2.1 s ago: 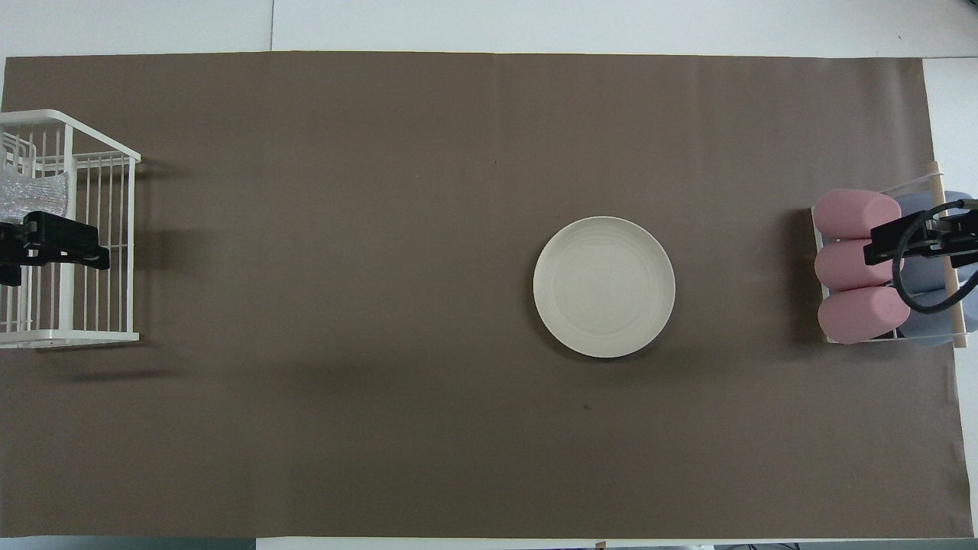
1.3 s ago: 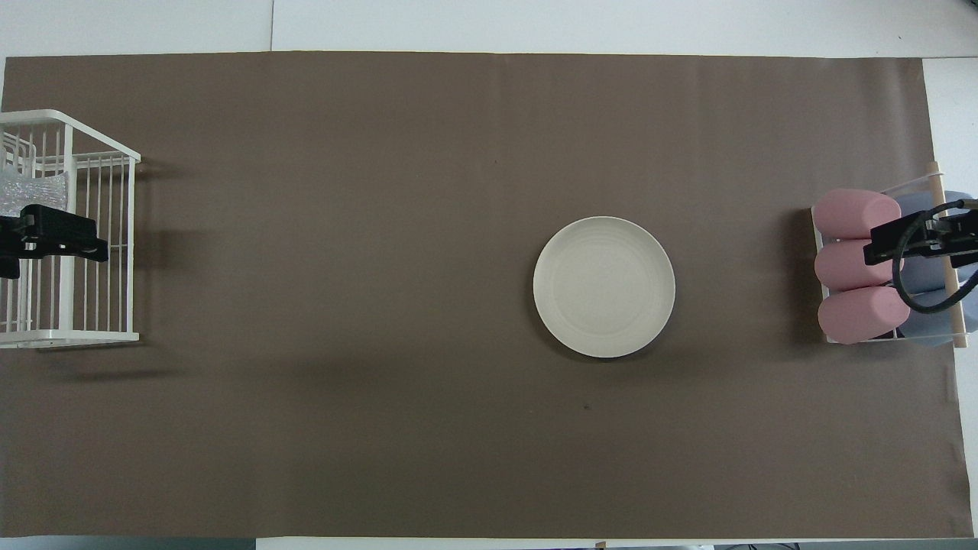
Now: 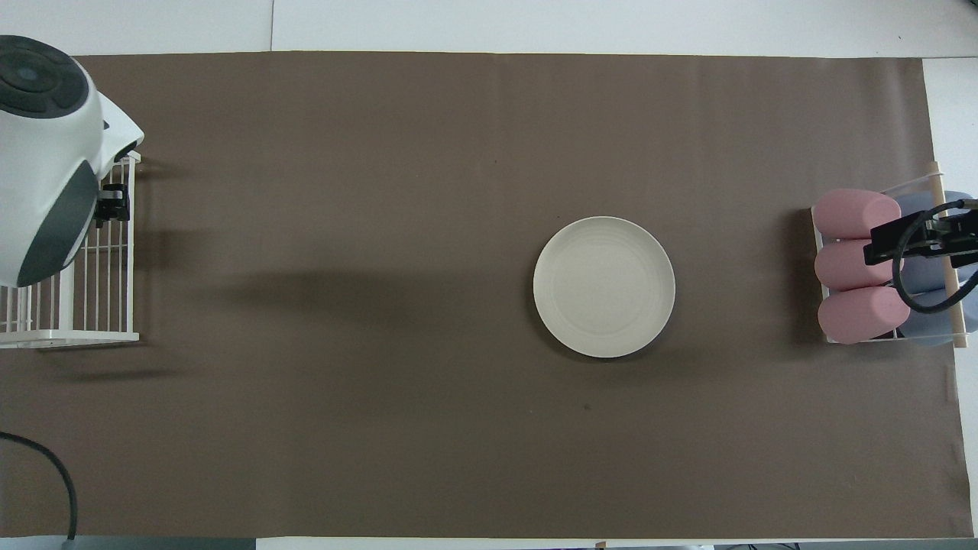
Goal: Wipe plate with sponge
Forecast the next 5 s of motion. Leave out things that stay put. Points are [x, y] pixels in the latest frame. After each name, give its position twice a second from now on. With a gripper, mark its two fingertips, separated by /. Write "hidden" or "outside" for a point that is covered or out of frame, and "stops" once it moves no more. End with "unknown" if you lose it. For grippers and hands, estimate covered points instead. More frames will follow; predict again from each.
silver mesh sponge: hidden hidden hidden hidden hidden hidden [165, 208] [290, 202] [391, 239] [469, 303] [492, 315]
robot's left gripper: [93, 215]/[5, 204] [88, 200]/[7, 183] [74, 199]/[10, 186] [44, 195]/[38, 193] [26, 178]/[22, 177] [72, 188]/[67, 189] [162, 183]/[159, 185] [271, 172]/[269, 176] [385, 231]/[384, 233] [452, 292]/[451, 293] [476, 303]/[475, 304]
robot's right gripper: [952, 257]/[870, 255] [952, 257]/[870, 255] [952, 257]/[870, 255] [952, 257]/[870, 255] [951, 257]/[870, 255] [951, 257]/[869, 255] [945, 262]/[864, 250] [822, 281]/[770, 215] [710, 268]/[699, 188] [676, 281]/[662, 198] [582, 283]/[575, 206]

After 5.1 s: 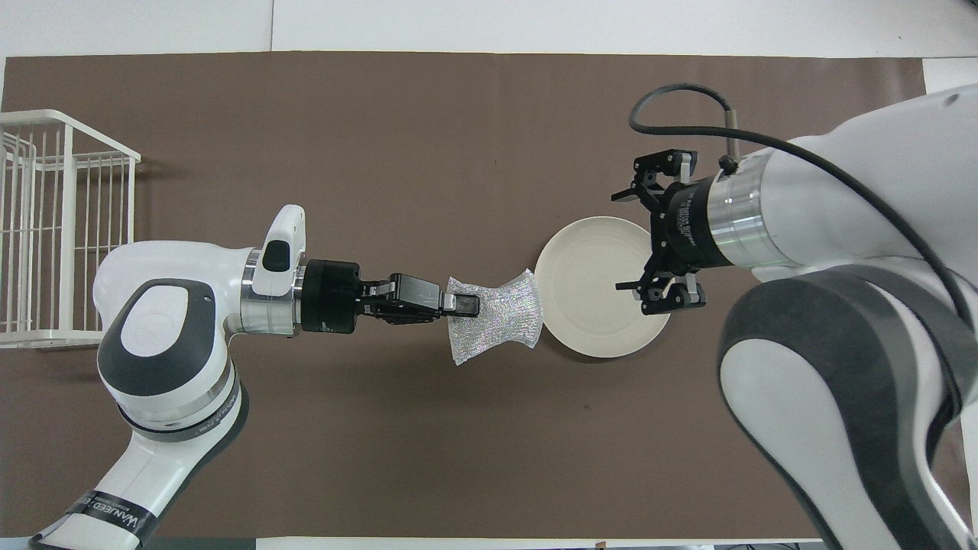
silver mesh sponge: [495, 316] [500, 321] [498, 320] [497, 319] [497, 319] [494, 318] [499, 312] [525, 292] [555, 280] [580, 286] [604, 291]
robot's left gripper: [476, 302]/[476, 303] [482, 307]/[482, 308] [480, 304]/[480, 305] [479, 303]/[478, 304] [478, 302]/[478, 304] [480, 304]/[480, 305] [477, 294]/[472, 311] [468, 288]/[461, 313] [435, 270]/[428, 298] [412, 276]/[384, 304] [337, 280]/[285, 300]
robot's right gripper: [550, 288]/[542, 212] [484, 335]/[473, 260] [504, 357]/[486, 285] [521, 364]/[499, 291] [518, 358]/[501, 290] [507, 324]/[503, 304] [508, 317]/[507, 308] [561, 279]/[559, 270] [572, 275]/[571, 268] [598, 296]/[597, 289] [608, 292]/[607, 286]

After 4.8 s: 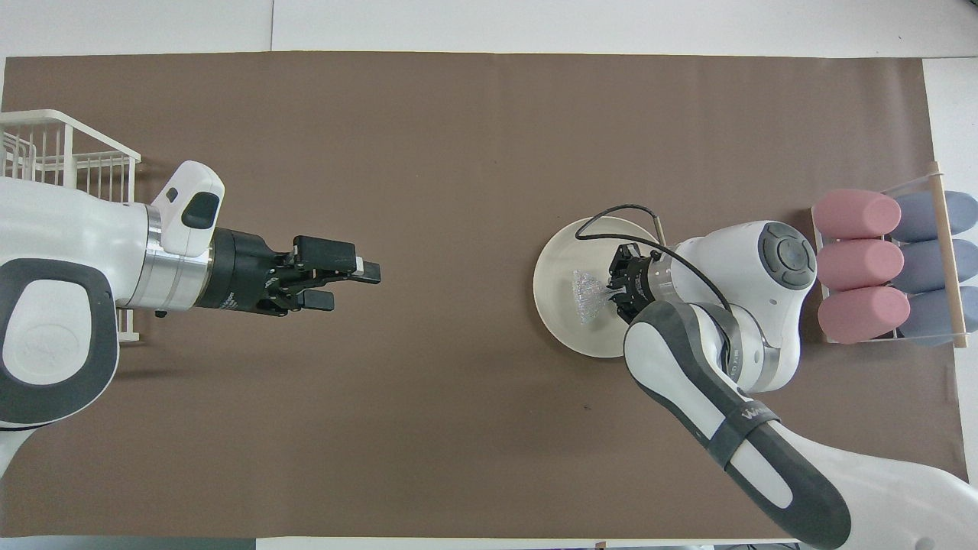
silver mesh sponge: [591, 296] [617, 285] [608, 280] [564, 286] [564, 285] [565, 284] [551, 290] [549, 292] [543, 286] [484, 310] [480, 320]
robot's left gripper: [377, 272]/[337, 299] [266, 281]/[200, 296] [187, 277]/[104, 281] [151, 268]/[66, 268] [137, 266]/[52, 269] [133, 265]/[48, 269] [132, 266]/[46, 269] [132, 266]/[46, 269] [180, 267]/[118, 281] [270, 266]/[242, 288] [372, 264]/[359, 283]
robot's right gripper: [605, 296]/[604, 289] [631, 284]/[630, 277] [629, 279]/[627, 272] [576, 289]/[576, 283] [615, 276]/[613, 270] [618, 276]/[617, 270] [558, 294]/[558, 288] [564, 294]/[562, 287] [541, 289]/[540, 281] [495, 313]/[495, 304] [510, 323]/[510, 315]

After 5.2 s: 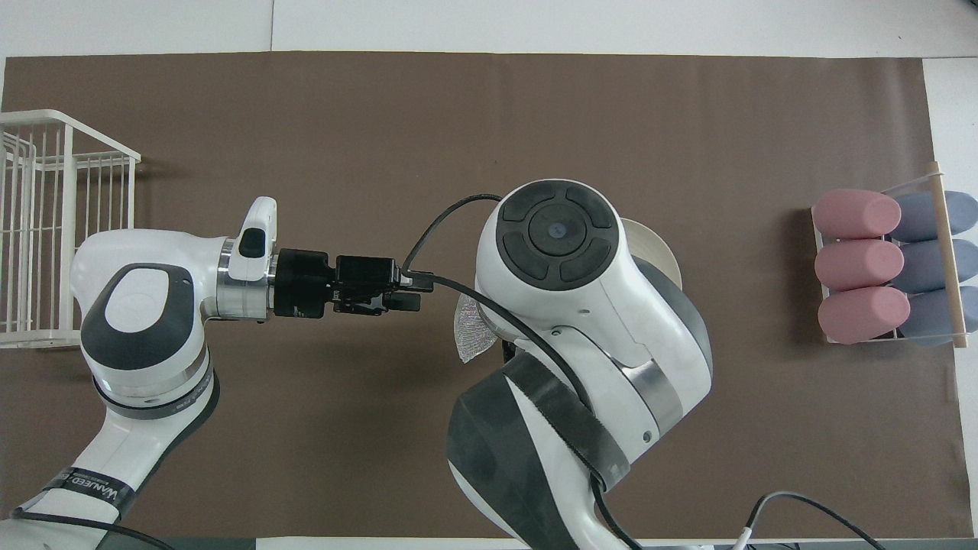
silver mesh sponge: [483, 324] [481, 321] [478, 318] [478, 318] [478, 318] [480, 318] [481, 317] [457, 313] [416, 308] [369, 306] [269, 317]
robot's left gripper: [421, 275]/[410, 295] [440, 291]/[434, 313] [453, 295]/[448, 314] [465, 308]/[464, 311] [465, 309]/[465, 310] [464, 309]/[464, 310] [463, 308]/[463, 309] [425, 303]/[424, 304] [385, 295]/[383, 296] [331, 296]/[328, 297] [250, 306]/[247, 306]
robot's right gripper: [509, 327]/[509, 319] [505, 321]/[504, 312] [504, 320]/[504, 311] [502, 318]/[502, 310] [503, 318]/[502, 310] [503, 326]/[501, 299] [538, 322]/[530, 250] [686, 282]/[642, 217] [849, 287]/[769, 247] [885, 276]/[797, 261] [919, 271]/[830, 260]

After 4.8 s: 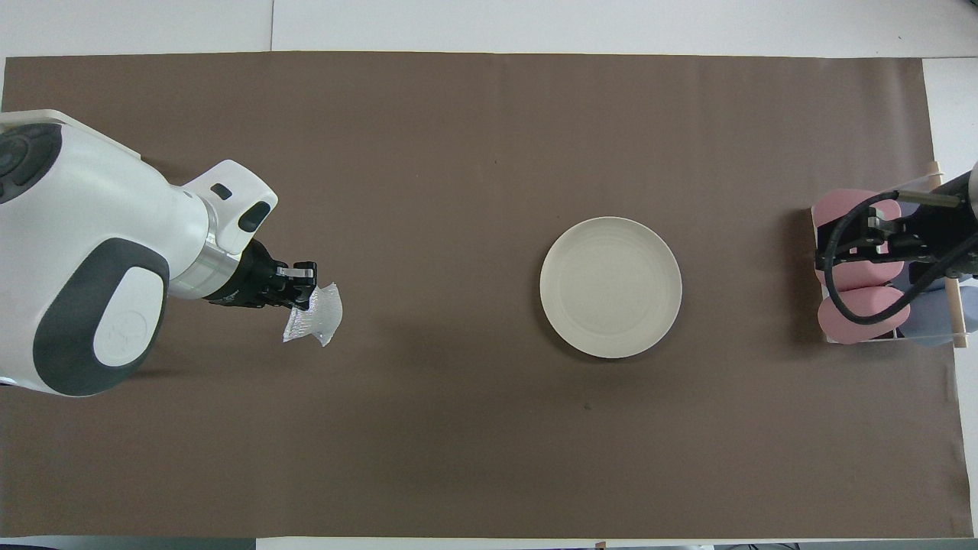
silver mesh sponge: [313, 315] [217, 319] hidden hidden hidden hidden hidden hidden [31, 215] stops
robot's left gripper: [293, 302]/[290, 303] [182, 300]/[178, 300] [46, 264]/[42, 263] [9, 221]/[5, 220] [28, 209]/[24, 208] [50, 215]/[46, 215] [85, 215]/[27, 208] [124, 194]/[43, 200] [109, 178]/[31, 204] [92, 248]/[5, 268] [118, 260]/[37, 278]
robot's right gripper: [918, 271]/[829, 259] [915, 267]/[826, 258] [921, 262]/[832, 256] [932, 252]/[849, 244] [956, 258]/[873, 252] stops

